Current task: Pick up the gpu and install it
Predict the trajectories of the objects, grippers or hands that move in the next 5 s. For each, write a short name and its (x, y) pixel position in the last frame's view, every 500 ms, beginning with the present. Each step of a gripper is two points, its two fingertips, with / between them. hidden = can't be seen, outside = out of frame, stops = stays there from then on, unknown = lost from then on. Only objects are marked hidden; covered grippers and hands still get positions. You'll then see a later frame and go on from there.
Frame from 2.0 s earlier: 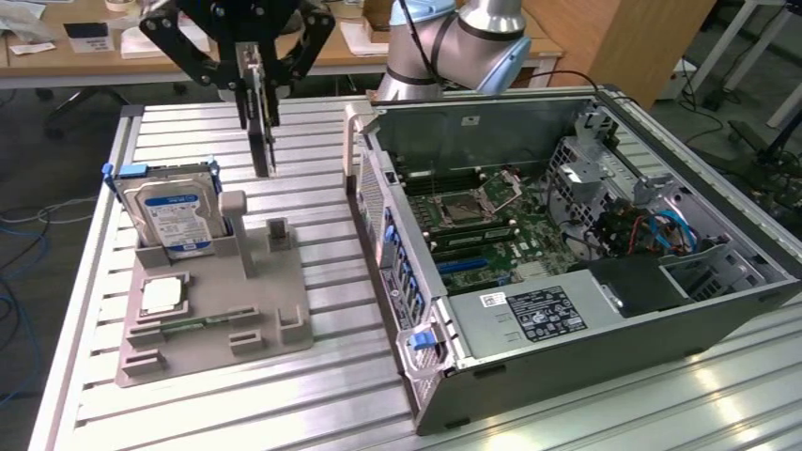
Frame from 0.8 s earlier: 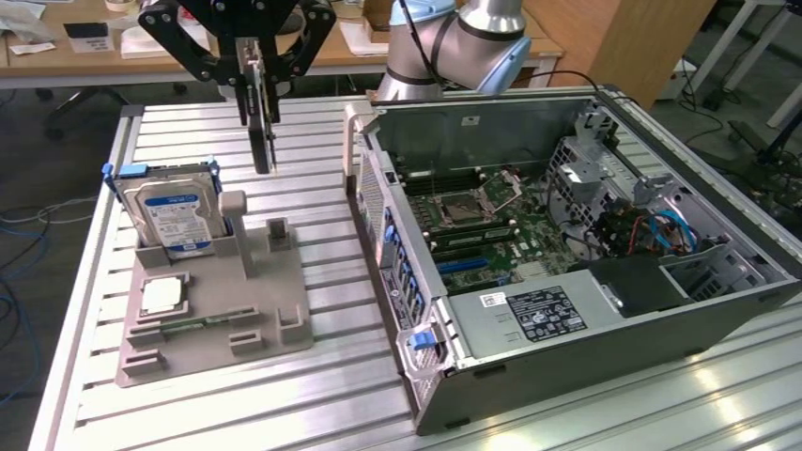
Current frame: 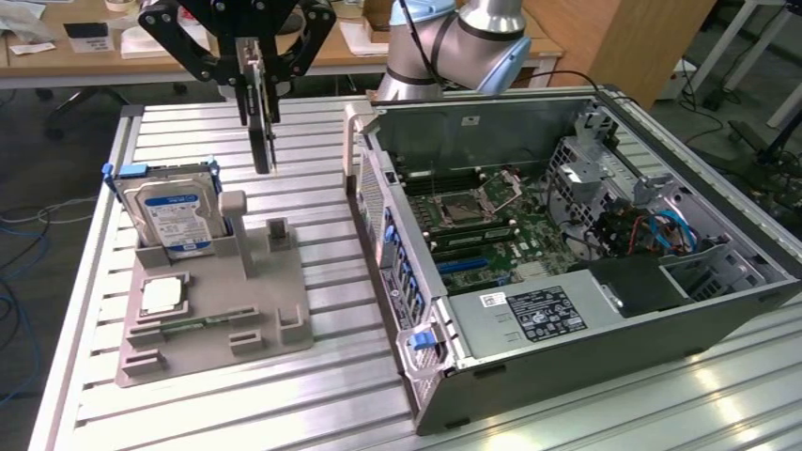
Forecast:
graphics card: (258, 109) (266, 108) (273, 108) (278, 107) (284, 107) (289, 106) (300, 106) (311, 106) (322, 105) (335, 105) (347, 105)
gripper: (272, 117)/(250, 118) (278, 116)/(256, 118) (286, 116)/(265, 117) (292, 115)/(270, 117) (295, 116)/(274, 118) (300, 116)/(279, 118) (309, 116)/(288, 117) (318, 115)/(298, 117) (329, 114)/(309, 116) (340, 114)/(320, 115) (351, 113)/(331, 115)

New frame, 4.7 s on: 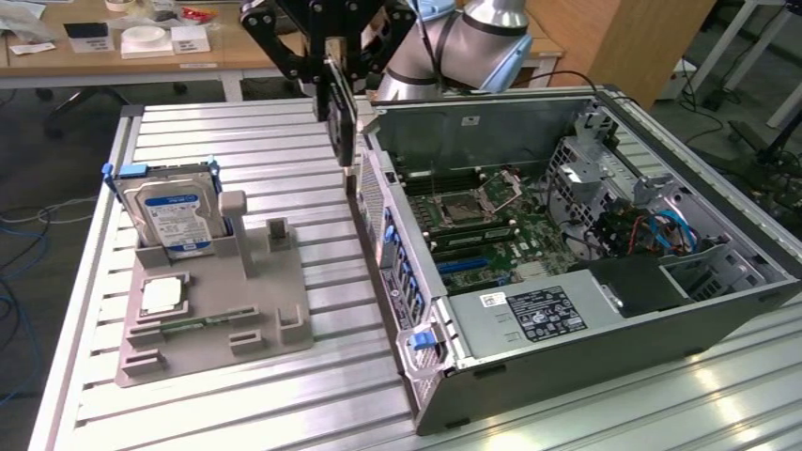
graphics card: (340, 105) (352, 104) (365, 104) (378, 104) (392, 104) (405, 104) (418, 103) (432, 103) (445, 103) (460, 102) (474, 102)
gripper: (344, 114)/(324, 115) (356, 113)/(336, 115) (367, 112)/(348, 114) (380, 112)/(361, 113) (392, 111)/(374, 113) (405, 111)/(386, 112) (417, 110)/(400, 111) (430, 109)/(413, 111) (443, 109)/(426, 110) (455, 108)/(438, 110) (470, 108)/(454, 109)

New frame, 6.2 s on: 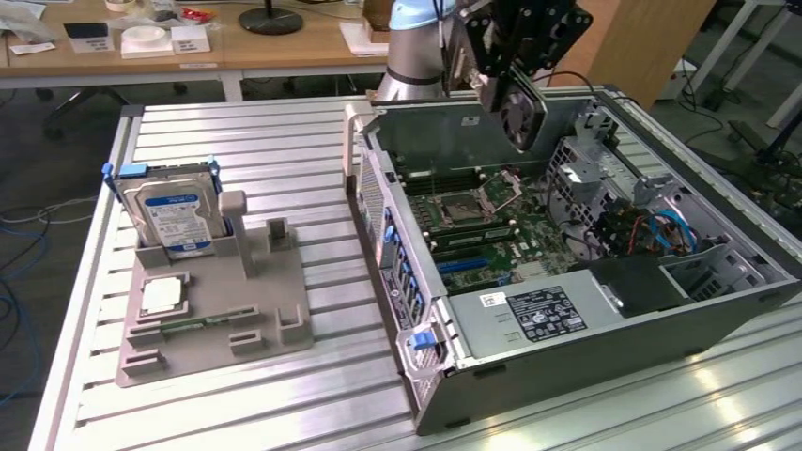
graphics card: (510, 101) (526, 101) (540, 100) (550, 99) (560, 98) (569, 97) stops
gripper: (507, 106)/(492, 107) (522, 105)/(507, 107) (537, 105)/(522, 106) (551, 105)/(536, 106) (565, 104)/(551, 105) stops

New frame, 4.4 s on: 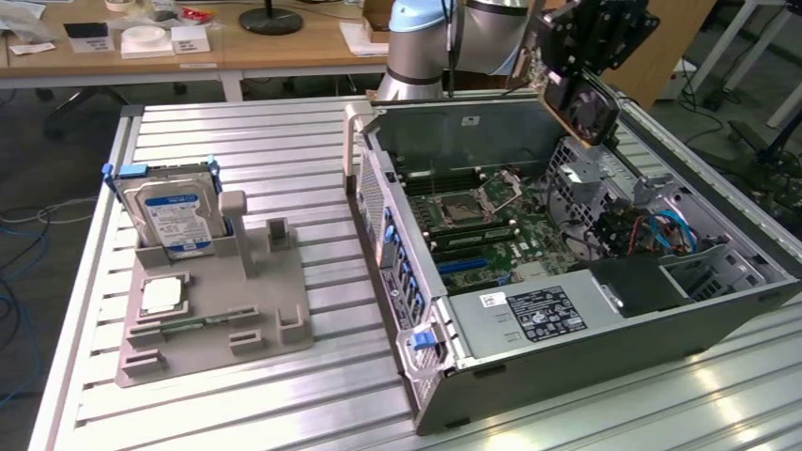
graphics card: (575, 96) (574, 96) (572, 94) (570, 93) (568, 92) (566, 92) (564, 91) stops

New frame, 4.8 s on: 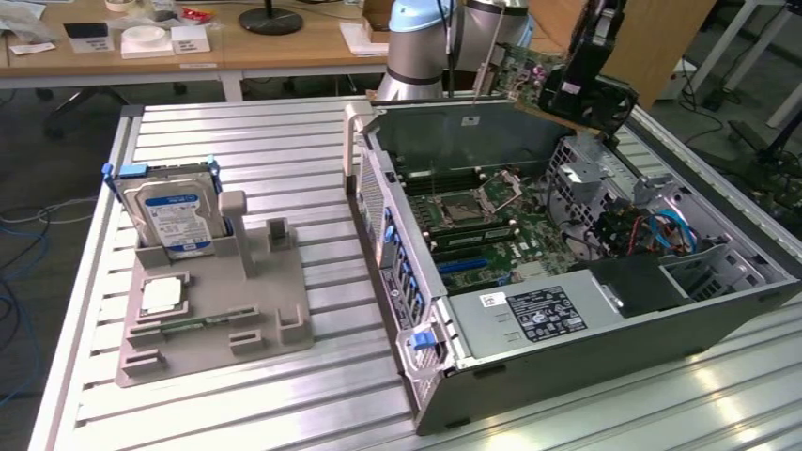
graphics card: (559, 89) (558, 89) (556, 89) (556, 89) (556, 91) (555, 93) (555, 98) (553, 104) (551, 111) (548, 117) (543, 122)
gripper: (559, 102)/(558, 110) (558, 102)/(558, 110) (557, 102)/(559, 111) (556, 102)/(559, 111) (556, 103)/(560, 112) (555, 106)/(560, 116) (555, 110)/(560, 119) (552, 117)/(558, 126) (549, 123)/(555, 133) (547, 127)/(554, 136) (537, 132)/(544, 142)

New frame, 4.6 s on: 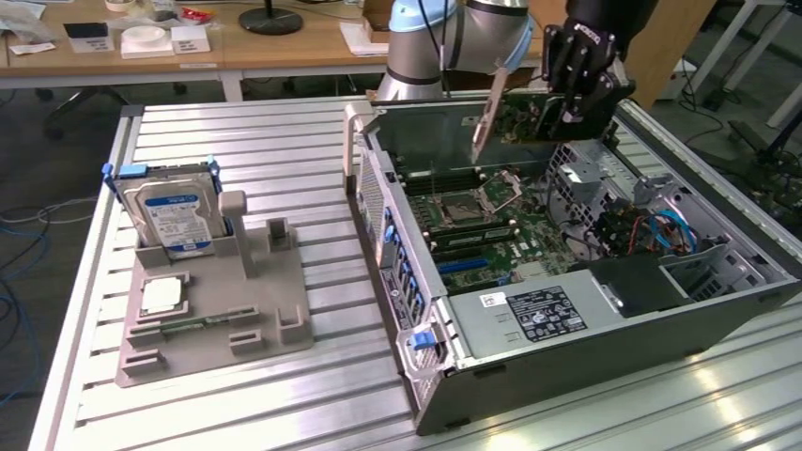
graphics card: (548, 118) (542, 123) (537, 129) (533, 135) (528, 142) (523, 148) (520, 156) (516, 164) (510, 170) (506, 175) (502, 182)
gripper: (546, 127)/(553, 137) (536, 133)/(543, 143) (536, 136)/(543, 146) (532, 142)/(539, 152) (530, 149)/(537, 159) (523, 156)/(529, 166) (518, 163)/(525, 173) (516, 172)/(522, 182) (510, 178)/(516, 188) (508, 180)/(514, 191) (502, 186)/(508, 196)

